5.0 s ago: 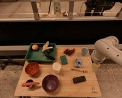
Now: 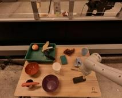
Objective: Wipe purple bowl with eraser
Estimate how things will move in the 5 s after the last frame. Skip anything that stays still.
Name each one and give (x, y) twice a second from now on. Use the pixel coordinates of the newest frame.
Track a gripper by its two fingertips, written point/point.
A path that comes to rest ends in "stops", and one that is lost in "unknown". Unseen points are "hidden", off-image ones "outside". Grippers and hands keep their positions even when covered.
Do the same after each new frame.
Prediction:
robot gripper: (78, 70)/(84, 79) (77, 70)/(85, 79) (77, 70)/(85, 80) (77, 70)/(85, 80) (76, 70)/(85, 80) (76, 70)/(85, 81) (76, 71)/(85, 81) (75, 71)/(85, 81) (75, 71)/(86, 82) stops

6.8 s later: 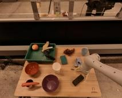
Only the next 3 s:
robot gripper: (74, 70)/(85, 82) (74, 70)/(85, 81) (74, 71)/(85, 81) (75, 73)/(84, 81) (75, 74)/(83, 81) (75, 75)/(82, 81) (75, 76)/(81, 81)

